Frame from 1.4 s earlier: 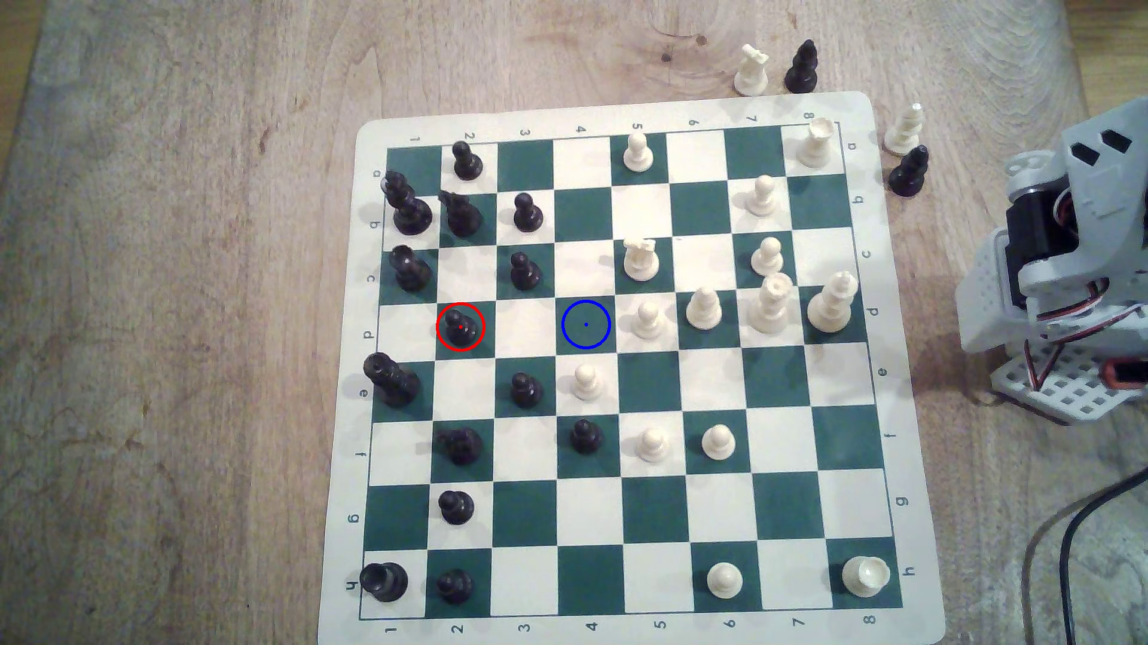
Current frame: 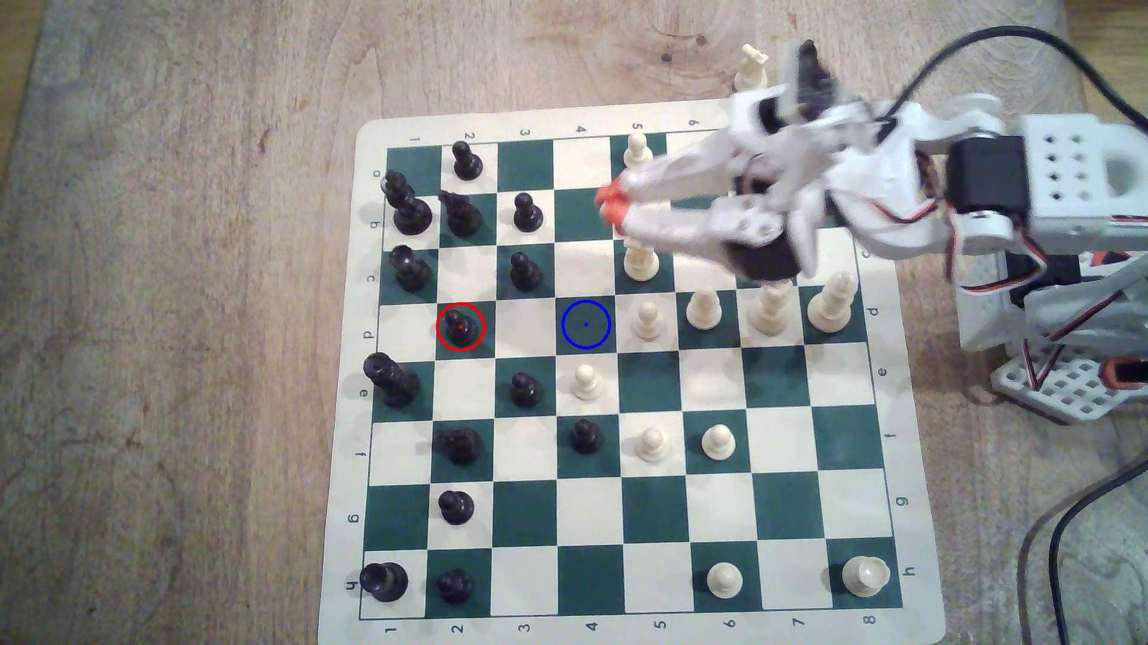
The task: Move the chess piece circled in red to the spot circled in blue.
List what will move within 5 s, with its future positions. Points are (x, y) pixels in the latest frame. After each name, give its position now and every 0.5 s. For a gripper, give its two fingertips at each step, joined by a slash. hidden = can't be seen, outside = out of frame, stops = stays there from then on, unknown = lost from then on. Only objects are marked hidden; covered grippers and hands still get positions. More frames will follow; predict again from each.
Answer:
black pawn: (461, 326) (461, 326) (461, 326) (461, 326) (461, 326) hidden hidden hidden hidden hidden (515, 296)
gripper: (593, 204)/(593, 204) (560, 281)/(561, 298) (494, 299)/(492, 323) (473, 296)/(469, 329) (463, 308)/(459, 340) (452, 306)/(448, 337) (452, 320)/(449, 351) (445, 324)/(442, 350) (446, 323)/(445, 333) (446, 323)/(445, 333) (461, 301)/(459, 312)

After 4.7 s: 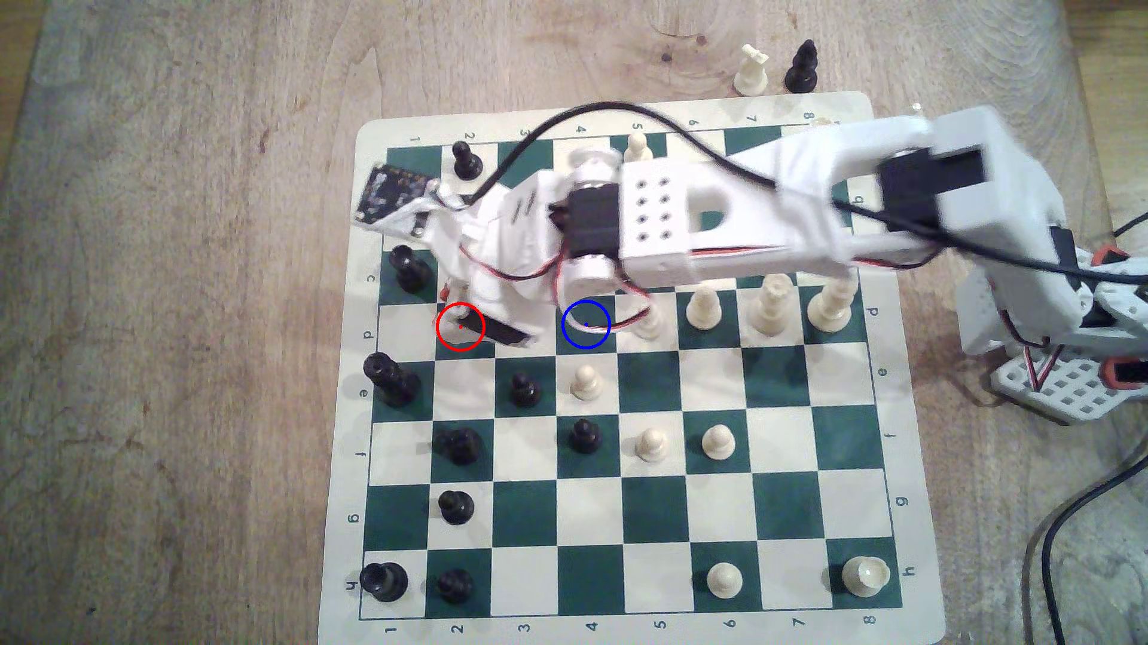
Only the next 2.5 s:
black pawn: hidden (515, 296) (579, 310) (570, 301) (581, 309) (583, 314)
gripper: (441, 317)/(439, 327) (499, 300)/(498, 311) (560, 314)/(560, 325) (547, 299)/(547, 310) (562, 310)/(561, 320) (562, 313)/(562, 324)

